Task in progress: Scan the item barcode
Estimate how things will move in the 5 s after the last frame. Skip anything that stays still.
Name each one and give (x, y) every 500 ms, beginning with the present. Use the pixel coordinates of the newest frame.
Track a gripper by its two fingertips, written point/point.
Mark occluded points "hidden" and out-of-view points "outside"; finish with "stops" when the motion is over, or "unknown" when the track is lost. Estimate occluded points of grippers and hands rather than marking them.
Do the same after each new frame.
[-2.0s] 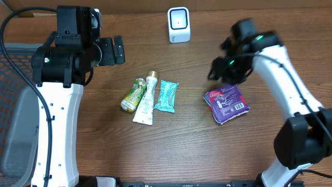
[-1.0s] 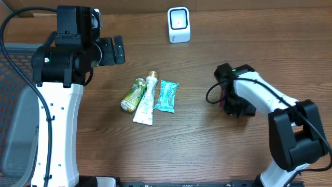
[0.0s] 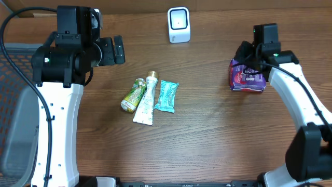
purple packet: (247, 76) (246, 85) (245, 93) (245, 100) (245, 100) (239, 94) (225, 84) stops
right gripper: (236, 59)/(241, 63) (229, 70)/(233, 74) (223, 78)/(227, 81) (235, 78)/(239, 84) (249, 98)/(256, 109) (235, 101)/(247, 112) (227, 80)/(234, 88) (226, 78)/(233, 86) (226, 83)/(234, 91) (226, 87)/(235, 95) (226, 90)/(234, 97)

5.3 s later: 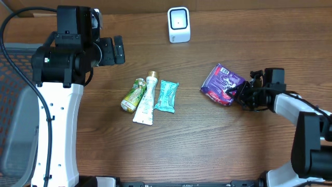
purple packet: (223, 85) (219, 63) (216, 41) (212, 19) (205, 1) (196, 3) (193, 5) (191, 8) (190, 9) (190, 14) (192, 3)
right gripper: (226, 92)/(234, 98) (223, 71)/(229, 77) (220, 51)/(224, 56) (216, 30)/(217, 34) (203, 3)/(201, 6) (199, 3)/(196, 6) (196, 5)/(193, 8) (194, 9)/(191, 12) (194, 9)/(191, 12) (193, 13)/(191, 17) (196, 3)/(193, 7)

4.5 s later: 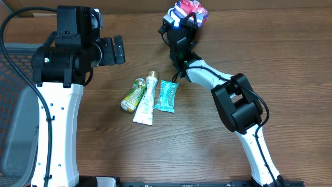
purple packet: (190, 14) (192, 3) (201, 5) (210, 7) (220, 53) (258, 86) (269, 93) stops
right gripper: (193, 13)/(191, 17) (196, 3)/(193, 7) (202, 4)/(202, 8) (209, 6)/(211, 10) (223, 57)/(226, 61) (265, 88)/(268, 93) (272, 94)/(283, 110) (239, 70)/(253, 81) (174, 70)/(183, 76) (172, 68)/(180, 74) (168, 79)/(174, 86)

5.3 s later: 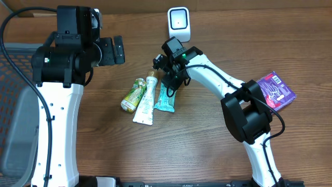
teal wipes packet: (167, 96) (172, 100) (177, 97) (177, 99) (177, 97) (184, 78) (192, 73) (199, 84) (202, 94) stops
right gripper: (164, 83)/(171, 89) (176, 91)/(184, 92) (184, 83)/(190, 86) (182, 91)/(190, 92) (186, 90)/(189, 92) (194, 73)/(198, 75) (202, 68)/(205, 70) (206, 80)/(210, 83) (209, 90)/(214, 93) stops

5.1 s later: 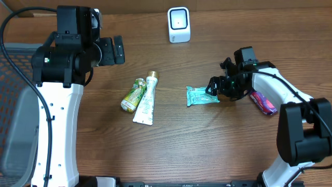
teal wipes packet: (203, 96) (198, 96) (195, 93) (200, 79) (204, 69) (204, 70) (204, 71) (205, 73) (206, 73) (222, 55) hidden
right gripper: (206, 91)/(214, 95) (203, 93)/(210, 96) (202, 92)/(207, 94) (208, 79)/(212, 81) (213, 68)/(216, 71) (213, 70)/(216, 72) (213, 71)/(216, 72) (213, 72)/(216, 74) (214, 72)/(217, 74) (228, 54)/(230, 57) outside

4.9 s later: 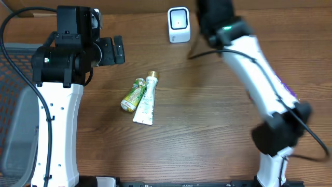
teal wipes packet: hidden (193, 5) (185, 12) (185, 12) (186, 11) (189, 14) (189, 19) (218, 42) (246, 66) (275, 89) (275, 89)
right gripper: outside (194, 4)/(191, 6) (186, 9)/(184, 12) (186, 8)/(184, 11) (187, 7)/(184, 10) (190, 10)/(188, 13) (188, 26)/(191, 29) (218, 44)/(226, 52) (247, 61)/(261, 75) (276, 79)/(296, 98) (216, 70)/(230, 81)

